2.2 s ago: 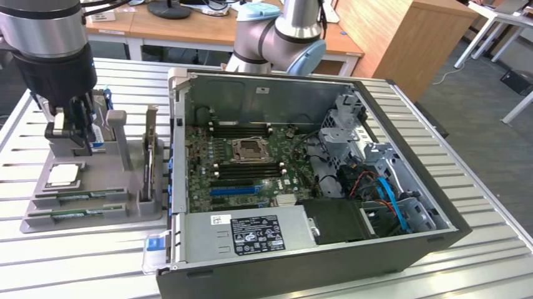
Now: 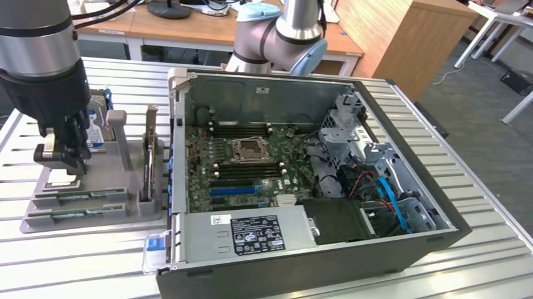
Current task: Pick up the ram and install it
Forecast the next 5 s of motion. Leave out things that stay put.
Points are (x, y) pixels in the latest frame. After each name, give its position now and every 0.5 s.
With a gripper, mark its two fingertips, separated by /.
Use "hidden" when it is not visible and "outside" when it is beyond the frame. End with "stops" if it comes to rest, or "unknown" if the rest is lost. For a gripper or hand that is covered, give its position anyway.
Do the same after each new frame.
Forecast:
black two-finger gripper: (77, 174)/(82, 159) (76, 177)/(82, 161) (76, 179)/(82, 164) (77, 182)/(83, 167) (79, 185)/(85, 170) (80, 187)/(86, 172) (81, 188)/(86, 173) (80, 192)/(85, 176) (80, 195)/(85, 179) stops

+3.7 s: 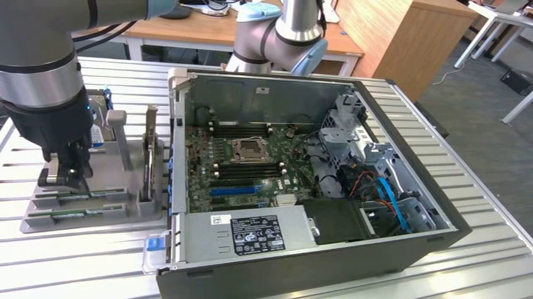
black two-finger gripper: (80, 194)/(85, 178) (80, 195)/(86, 179) (81, 197)/(86, 181) (81, 198)/(87, 183) (81, 200)/(87, 184) (82, 201)/(87, 186) (83, 204)/(88, 189) (85, 207)/(90, 192) (86, 210)/(91, 195) stops

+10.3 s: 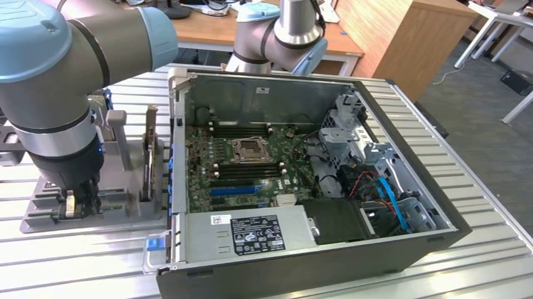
green RAM stick: (76, 213) (76, 213) (76, 213) (76, 213) (76, 213) (76, 213) (75, 211) (74, 209) (73, 207) (72, 205) (68, 199)
black two-finger gripper: (92, 213)/(92, 209) (91, 212)/(92, 209) (91, 212)/(92, 208) (91, 212)/(92, 208) (91, 212)/(92, 208) (91, 212)/(92, 208) (90, 210)/(91, 207) (89, 208)/(89, 204) (87, 205)/(88, 202) (86, 203)/(87, 199) (83, 196)/(84, 193)

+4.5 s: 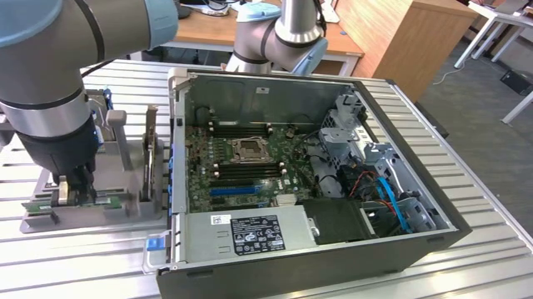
green RAM stick: (72, 205) (68, 199) (64, 192) (61, 186) (57, 179) (53, 172) (48, 164) (44, 156) (39, 148) (36, 141) (33, 136)
black two-finger gripper: (86, 203)/(87, 199) (83, 196)/(84, 193) (80, 190)/(81, 187) (77, 184)/(78, 181) (74, 178)/(75, 174) (71, 171)/(72, 167) (67, 163)/(69, 159) (63, 154)/(65, 151) (59, 146)/(61, 142) (56, 138)/(57, 135) (53, 134)/(55, 130)

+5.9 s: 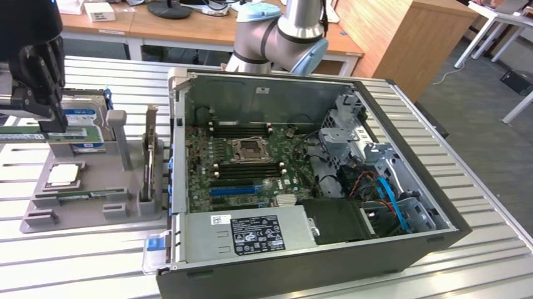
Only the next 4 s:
green RAM stick: (33, 134) (44, 134) (54, 134) (64, 134) (80, 134) (99, 134) (118, 134) (136, 134) (154, 134)
black two-finger gripper: (53, 131)/(55, 128) (64, 131)/(66, 128) (75, 131)/(77, 128) (86, 131)/(87, 128) (101, 131)/(103, 128) (120, 131)/(121, 128) (138, 131)/(139, 128) (157, 131)/(157, 128) (175, 131)/(176, 128)

